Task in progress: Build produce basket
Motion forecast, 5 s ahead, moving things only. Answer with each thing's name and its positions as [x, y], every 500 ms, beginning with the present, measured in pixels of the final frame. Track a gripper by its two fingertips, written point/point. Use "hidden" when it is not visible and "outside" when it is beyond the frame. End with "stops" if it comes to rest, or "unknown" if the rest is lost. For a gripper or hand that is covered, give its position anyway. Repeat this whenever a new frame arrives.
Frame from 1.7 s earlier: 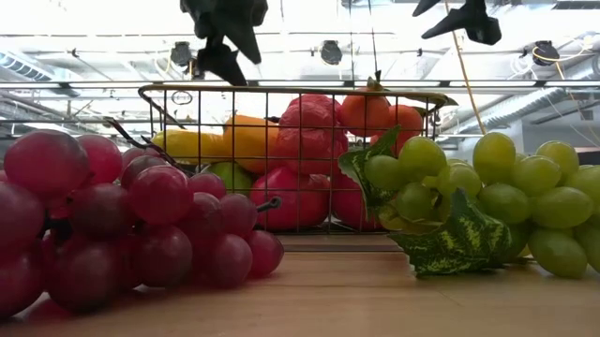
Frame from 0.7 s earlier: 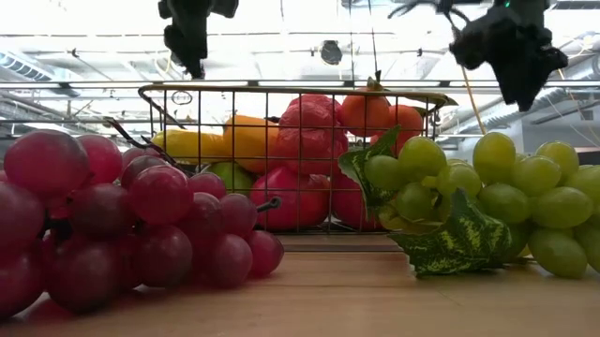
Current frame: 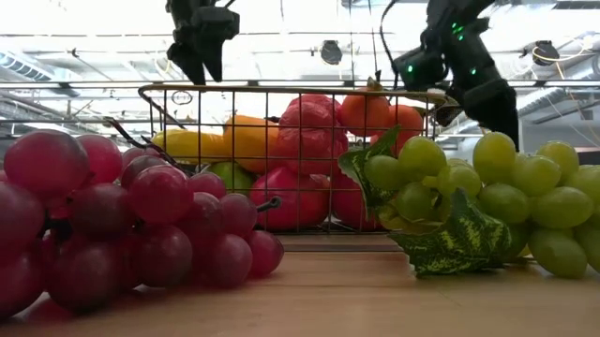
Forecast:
green avocado: hidden hidden hidden hidden hidden [483, 106] [407, 35] hidden hidden hidden hidden
robot's left gripper: [205, 91]/[219, 82] [203, 93]/[219, 84] [204, 93]/[221, 84] [204, 93]/[222, 84] [205, 91]/[225, 80] [207, 89]/[225, 77] [195, 91]/[215, 77] [157, 86]/[178, 72] [165, 78]/[188, 59] [184, 70]/[215, 45] [228, 51]/[264, 14]
robot's right gripper: [520, 150]/[520, 150] [558, 175]/[546, 175] [574, 194]/[557, 192] [572, 194]/[554, 194] [544, 178]/[545, 187] [468, 94]/[494, 122] outside/[397, 38] outside outside outside outside

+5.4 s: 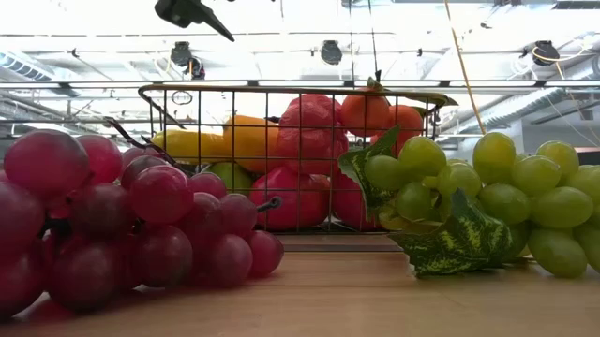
robot's left gripper: [234, 40]/[273, 0] [234, 39]/outside [234, 39]/[272, 0] [234, 39]/[272, 1] [234, 40]/[273, 1] [234, 40]/[273, 2] [234, 40]/[273, 3] [235, 42]/[273, 5] [237, 42]/[271, 5] [203, 25]/outside [169, 16]/outside
robot's right gripper: outside outside outside outside outside outside outside outside outside outside [311, 80]/[330, 96]

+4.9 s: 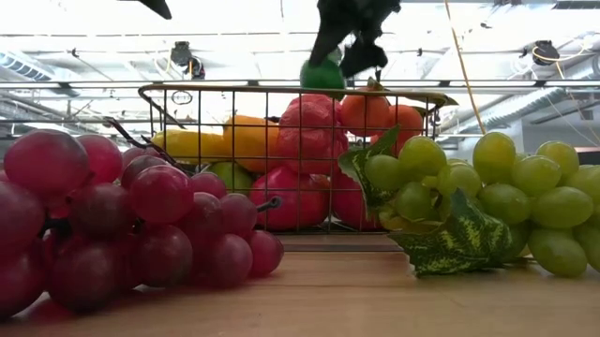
green avocado: [322, 78] [340, 134] [343, 150] stops
robot's left gripper: [171, 18]/outside [173, 16]/outside [176, 16]/outside [177, 19]/outside outside outside outside outside outside outside outside
robot's right gripper: [313, 65]/[331, 84] [306, 102]/[329, 118] [319, 64]/[347, 92] [434, 6]/[458, 46] outside/[543, 8] outside outside outside outside outside outside

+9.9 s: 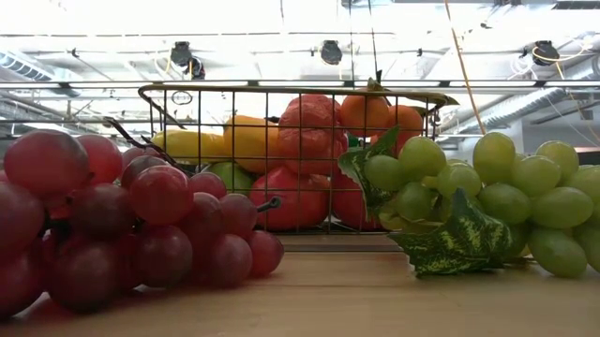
green lime: hidden hidden hidden hidden hidden hidden hidden hidden hidden [292, 0] [302, 22]
robot's left gripper: outside outside outside outside outside outside outside outside outside outside [330, 61]/[341, 32]

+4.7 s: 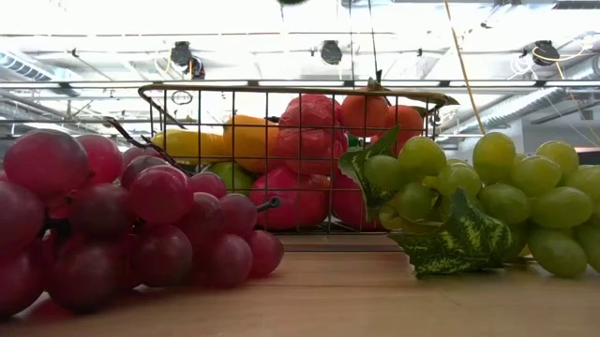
green lime: [292, 0] [310, 36] [328, 73] [342, 102] stops
bunch of red grapes: [122, 221] [122, 221] [122, 221] [122, 221] [122, 221] [122, 221] [122, 221] [122, 221] [122, 221] [119, 221] [94, 223]
robot's left gripper: outside [334, 86]/[345, 62] [319, 70]/[333, 35] outside [271, 7]/outside [322, 81]/outside [305, 116]/[306, 70] [308, 176]/[311, 153] [288, 204]/[286, 194] [274, 238]/[271, 238] [273, 237]/[274, 237]

